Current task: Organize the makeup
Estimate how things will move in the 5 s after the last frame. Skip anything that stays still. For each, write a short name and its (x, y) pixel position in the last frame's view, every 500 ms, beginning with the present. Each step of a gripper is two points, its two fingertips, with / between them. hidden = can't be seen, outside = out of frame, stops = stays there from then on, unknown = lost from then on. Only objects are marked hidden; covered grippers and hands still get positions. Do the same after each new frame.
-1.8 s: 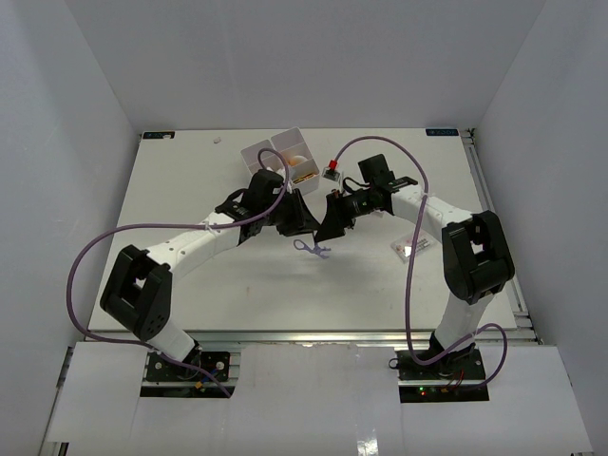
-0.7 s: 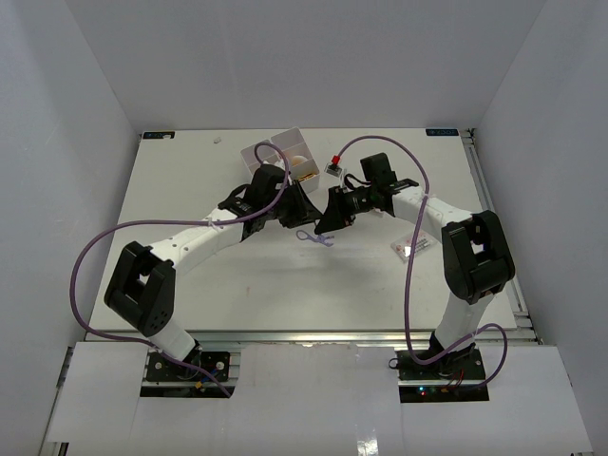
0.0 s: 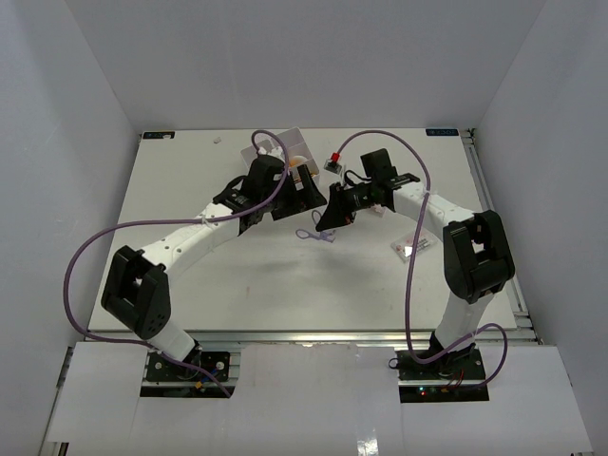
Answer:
purple eyelash curler: (316, 231) (312, 165) hidden hidden hidden (281, 145) hidden hidden hidden hidden hidden
robot's left gripper: (299, 209)/(325, 201) (234, 190)/(265, 187) (216, 229)/(248, 226) (213, 231)/(245, 228) (214, 236)/(245, 233) (213, 235)/(245, 232) (214, 236)/(245, 232) (224, 235)/(254, 233) (261, 239)/(285, 243) (280, 251)/(300, 254) (307, 253)/(328, 261)
robot's right gripper: (315, 228)/(316, 228) (309, 171)/(310, 170) (303, 134)/(304, 133) (293, 143)/(293, 141) (292, 144)/(291, 141) (283, 148)/(282, 144) (284, 149)/(280, 135) (296, 153)/(296, 135) (387, 193)/(409, 177) (420, 223)/(446, 230) (414, 227)/(438, 229)

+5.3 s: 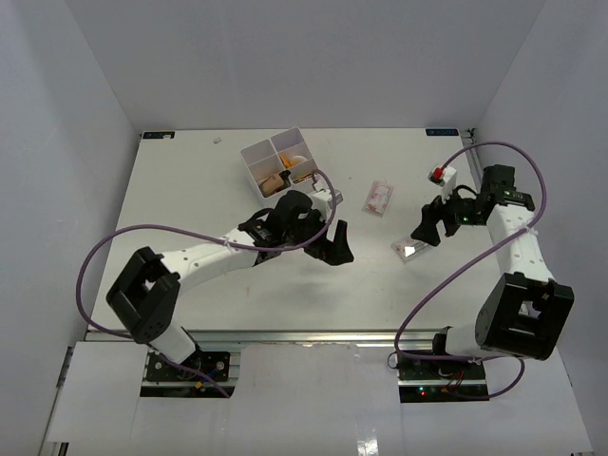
clear false eyelash case: (413, 245) (413, 245) (413, 245) (413, 245) (413, 245) (413, 245) (413, 245) (413, 245) (409, 240) (395, 232) (370, 235)
robot's left gripper: (331, 245)/(352, 257) (312, 248)/(334, 263) (288, 246)/(312, 261) (277, 254)/(301, 267) (277, 255)/(302, 267) (286, 259)/(309, 270) (295, 266)/(316, 272) (297, 267)/(317, 272) (304, 272)/(322, 274) (316, 264)/(335, 263) (329, 242)/(349, 240)
robot's right gripper: (411, 235)/(426, 217) (423, 267)/(417, 238) (412, 258)/(399, 232) (416, 253)/(403, 229) (419, 256)/(405, 233) (421, 256)/(408, 232) (421, 256)/(408, 233) (422, 254)/(408, 231) (418, 250)/(409, 232) (393, 241)/(391, 220) (363, 255)/(366, 234)

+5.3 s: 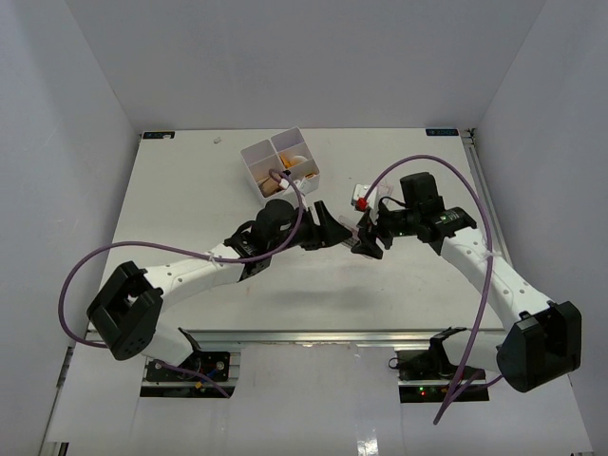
clear false eyelash case: (355, 237) (347, 237) (343, 239) (322, 227) (285, 180) hidden hidden hidden hidden (257, 158) (257, 158)
robot's left gripper: (335, 235)/(351, 234) (340, 234)/(345, 233) (342, 236)/(345, 235) (322, 234)/(326, 234) (274, 152)/(278, 154) (253, 140)/(256, 144) (260, 137)/(262, 140) (255, 139)/(263, 148) (247, 138)/(269, 158) (226, 151)/(257, 158) (225, 217)/(252, 222)
robot's right gripper: (351, 249)/(356, 227) (345, 251)/(352, 229) (345, 254)/(353, 229) (350, 255)/(359, 224) (355, 257)/(364, 226) (364, 251)/(374, 222) (365, 251)/(376, 221) (366, 251)/(377, 222) (370, 247)/(384, 221) (368, 205)/(392, 201) (364, 186)/(391, 186)

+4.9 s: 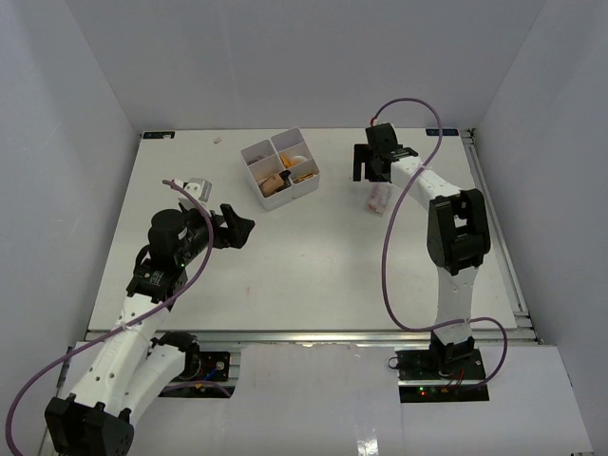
pink press-on nail pack: (378, 198) (378, 198) (379, 198) (380, 199) (375, 201) (359, 206) (362, 218) (355, 231) (353, 234) (342, 228) (313, 186)
robot's left gripper: (225, 216)/(253, 220) (226, 218)/(253, 222) (226, 218)/(253, 222) (230, 219)/(256, 223) (260, 225)/(277, 224) (313, 229)/(331, 227) (335, 225)/(353, 223) (344, 227)/(356, 226) (348, 236)/(352, 236) (343, 239)/(346, 239) (306, 186)/(310, 188)
robot's right gripper: (362, 178)/(389, 178) (368, 197)/(394, 199) (365, 202)/(392, 207) (372, 207)/(393, 208) (368, 219)/(387, 215) (364, 226)/(378, 210) (366, 239)/(376, 219) (359, 250)/(366, 228) (357, 252)/(364, 231) (357, 258)/(367, 229) (367, 239)/(384, 210)

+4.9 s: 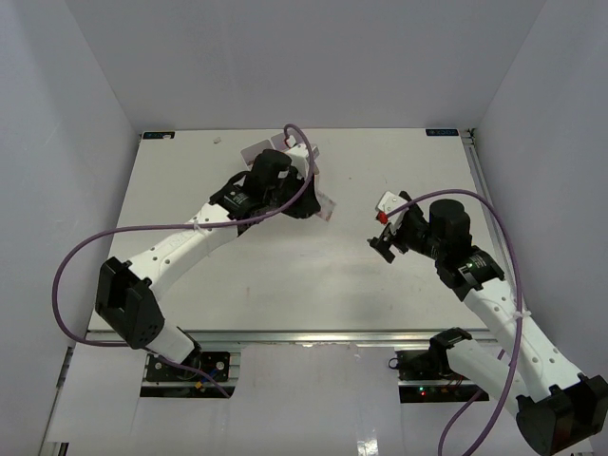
pink press-on nail pack: (320, 203) hidden hidden hidden hidden hidden (257, 154) stops
robot's left gripper: (316, 204)/(320, 206) (251, 150)/(255, 153) (251, 146)/(254, 150) (254, 145)/(256, 149) (255, 149)/(258, 153) (247, 133)/(260, 153) (236, 127)/(265, 143) (245, 221)/(269, 230) stops
robot's right gripper: (367, 239)/(385, 210) (365, 250)/(379, 220) (365, 250)/(380, 220) (366, 252)/(380, 223) (367, 251)/(381, 222) (369, 250)/(384, 221) (381, 241)/(403, 220) (395, 230)/(422, 216) (411, 221)/(441, 214) (415, 217)/(447, 212) (423, 214)/(455, 211)

